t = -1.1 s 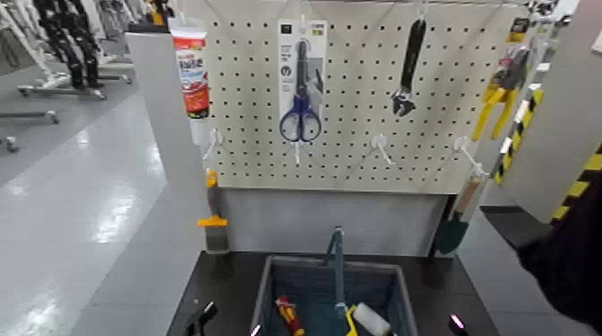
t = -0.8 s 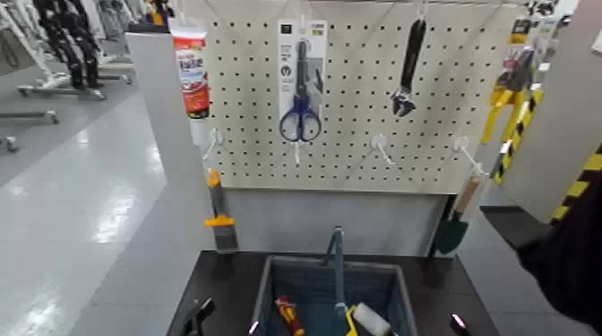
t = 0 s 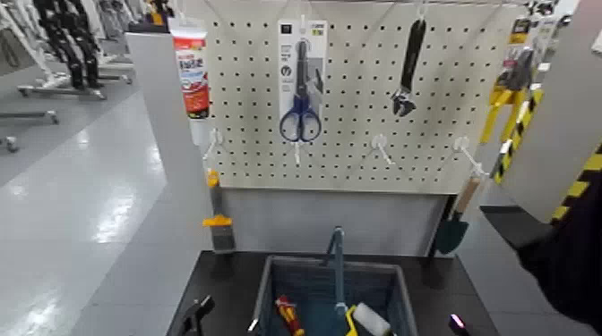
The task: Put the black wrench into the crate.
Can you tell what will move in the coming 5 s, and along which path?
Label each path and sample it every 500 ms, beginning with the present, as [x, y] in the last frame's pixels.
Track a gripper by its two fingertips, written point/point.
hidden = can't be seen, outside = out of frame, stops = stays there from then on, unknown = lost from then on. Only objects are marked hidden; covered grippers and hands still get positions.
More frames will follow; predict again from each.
robot's left gripper: [213, 303]/[258, 327] [214, 303]/[259, 327] [216, 303]/[261, 327] [218, 300]/[263, 325] [221, 297]/[265, 322] [222, 294]/[265, 319] [223, 291]/[266, 317] [226, 290]/[269, 316] stops
robot's right gripper: outside/[453, 323] [406, 329]/[460, 306] [425, 286]/[478, 266] [432, 243]/[484, 222] [432, 201]/[483, 181] [426, 169]/[475, 146] [422, 139]/[467, 114] [410, 120]/[450, 94] [393, 104]/[423, 80] [394, 87]/[404, 79] [399, 82]/[400, 81]

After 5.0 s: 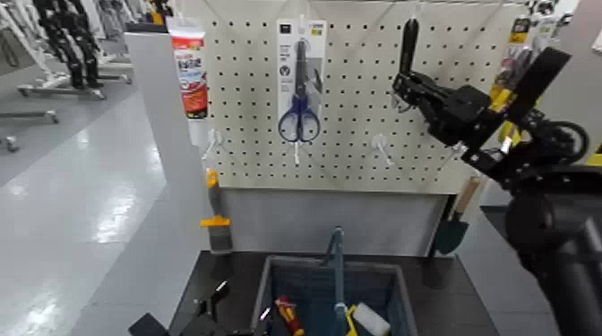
black adjustable wrench: [405, 67] [417, 44] [428, 23] [418, 76] [404, 143] [394, 189] [381, 232] [372, 264] [361, 295] [323, 326] [325, 328]
robot's right gripper: [399, 82]/[400, 81] [405, 72]/[407, 70] [423, 34]/[425, 32] [409, 76]/[411, 74] [396, 158]/[398, 157] [388, 203]/[390, 202] [378, 244]/[379, 244] [369, 277]/[370, 276] [364, 299]/[368, 297] [360, 305]/[382, 295] [364, 306]/[398, 289]

